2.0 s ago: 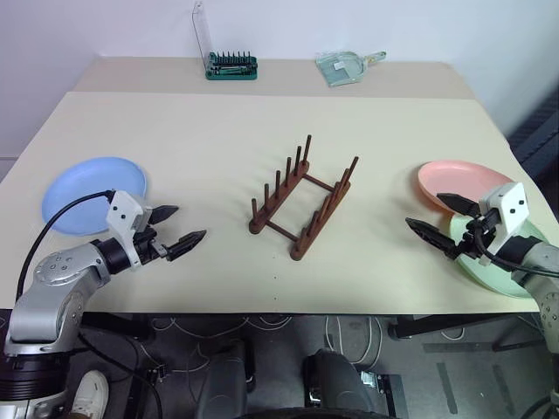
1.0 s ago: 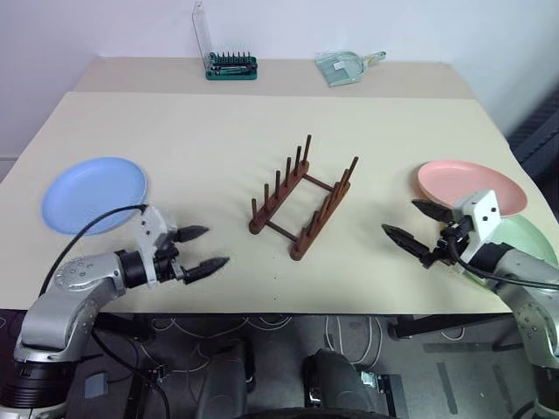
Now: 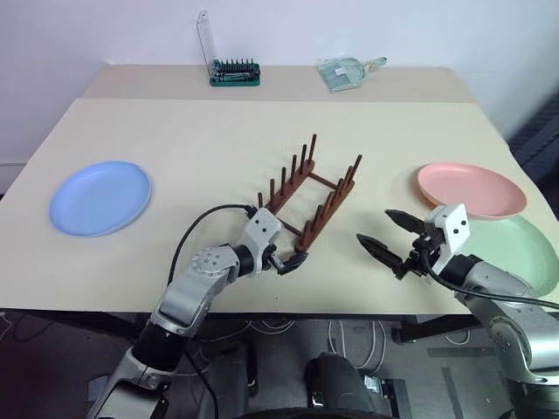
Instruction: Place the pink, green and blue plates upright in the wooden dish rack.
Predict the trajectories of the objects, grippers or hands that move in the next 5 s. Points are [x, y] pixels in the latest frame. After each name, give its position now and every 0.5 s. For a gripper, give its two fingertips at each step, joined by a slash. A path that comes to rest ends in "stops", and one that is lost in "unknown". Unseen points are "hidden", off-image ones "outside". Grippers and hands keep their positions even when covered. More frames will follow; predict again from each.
wooden dish rack: [308, 196] [299, 182] [293, 170] [318, 196] [330, 204] [330, 204] [329, 204] [325, 188] [323, 181] stops
left gripper: [278, 230]/[307, 254] [278, 222]/[295, 235] [279, 216]/[285, 219] [276, 230]/[281, 243] [280, 228]/[284, 243] [262, 242]/[264, 248] [281, 244]/[282, 248] [280, 224]/[282, 228] [276, 215]/[278, 219] [285, 225]/[287, 228] [302, 243]/[303, 246]
right gripper: [356, 234]/[384, 210] [356, 233]/[384, 209] [356, 232]/[385, 209] [357, 258]/[383, 232] [362, 269]/[390, 244] [376, 259]/[383, 252] [373, 245]/[376, 241] [363, 221]/[367, 218] [360, 215]/[363, 212] [379, 228]/[391, 221] [411, 252]/[439, 238]

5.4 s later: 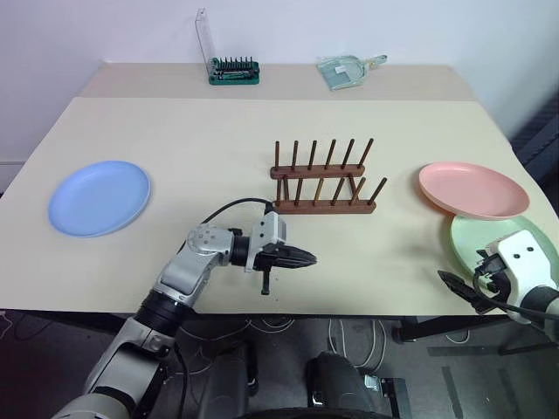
pink plate: [473, 189] [473, 189] [473, 183] [470, 182] [438, 85] [390, 67] [384, 99] [386, 118] [382, 141] [381, 150] [381, 150]
left gripper: [316, 258]/[316, 261] [313, 254]/[314, 258] [313, 231]/[313, 234] [311, 227]/[311, 231] [310, 218]/[312, 221] [309, 209]/[310, 213] [309, 209]/[310, 213] [308, 209]/[309, 213] [308, 209]/[309, 213] [308, 213]/[309, 216] [311, 222]/[311, 226]
right gripper: [438, 271]/[477, 251] [435, 229]/[471, 201] [425, 208]/[452, 181] [432, 197]/[442, 185] [413, 104]/[435, 95] [388, 52]/[397, 52] [390, 74]/[397, 74] [393, 92]/[398, 91] [392, 102]/[398, 102] [414, 95]/[423, 96] [456, 144]/[497, 136]

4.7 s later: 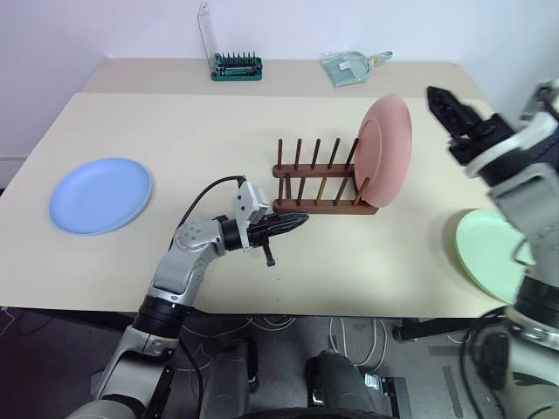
pink plate: [381, 150] [381, 150] [381, 150] [381, 150] [381, 150] [381, 150] [381, 150] [382, 150] [390, 151] [397, 153] [400, 154]
green plate: [509, 259] [509, 259] [509, 259] [519, 233] [521, 116] [370, 33] [337, 91] [337, 114] [337, 130] [336, 147] [336, 150]
left gripper: [307, 215]/[308, 218] [315, 229]/[316, 233] [324, 242]/[324, 246] [322, 242]/[322, 247] [320, 236]/[320, 240] [305, 220]/[306, 223] [292, 216]/[293, 219] [292, 216]/[293, 219] [291, 217]/[292, 220] [291, 218]/[292, 222] [285, 214]/[287, 217]
right gripper: [428, 87]/[439, 89] [451, 186]/[491, 176] [445, 269]/[477, 255] [468, 244]/[481, 235] [481, 136]/[492, 131] [354, 42]/[376, 35] [336, 79]/[343, 79] [340, 93]/[345, 93] [339, 97]/[346, 97] [338, 101]/[347, 101] [349, 91]/[379, 76]

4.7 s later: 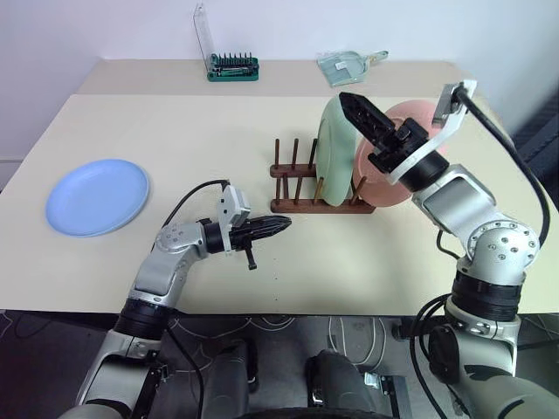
blue plate: [98, 197] [98, 197] [98, 197] [95, 195] [97, 192] [153, 140] [228, 83] [258, 78] [264, 84] [260, 59] [261, 56]
left gripper: [290, 219]/[292, 223] [282, 210]/[284, 214] [107, 179]/[131, 173] [40, 201]/[65, 202] [50, 220]/[61, 226] [106, 149]/[110, 155] [173, 73]/[176, 79] [201, 66]/[203, 72] [173, 56]/[195, 41] [132, 83]/[172, 71] [151, 137]/[190, 147]
right gripper: [340, 93]/[351, 94] [355, 89]/[398, 64] [286, 153]/[308, 106] [259, 185]/[271, 132] [263, 191]/[274, 141] [267, 183]/[278, 132] [267, 171]/[275, 120] [264, 160]/[263, 135] [262, 154]/[259, 146] [250, 122]/[253, 114] [244, 97]/[257, 91]

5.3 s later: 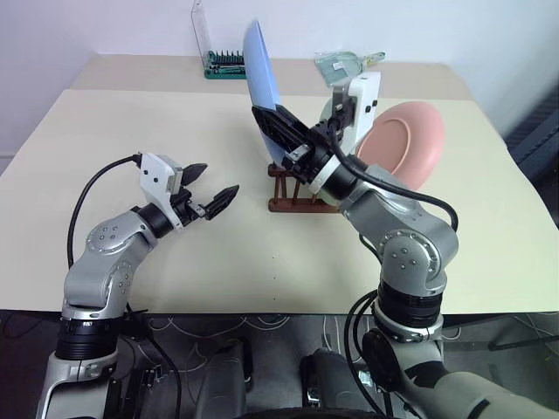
green plate: [336, 150] [336, 150] [336, 150] [336, 150] [340, 152] [355, 158] [359, 159] [355, 157] [349, 153] [341, 150] [338, 149]
blue plate: [266, 94] [281, 103] [287, 106] [292, 128] [291, 149] stops
left gripper: [207, 165]/[239, 185] [215, 173]/[244, 197] [219, 179]/[246, 204] [219, 180]/[247, 205] [221, 181]/[248, 207] [225, 182]/[251, 208] [233, 186]/[258, 212] [237, 191]/[260, 218] [234, 195]/[257, 222] [238, 190]/[261, 218] [244, 184]/[268, 213]
right gripper: [252, 107]/[271, 104] [269, 101]/[282, 100] [278, 97]/[285, 97] [283, 108]/[291, 108] [275, 104]/[293, 106] [298, 96]/[327, 97] [401, 113]/[406, 108] [394, 171]/[396, 167] [381, 158]/[382, 154] [367, 155]/[369, 151] [433, 131]/[436, 126]

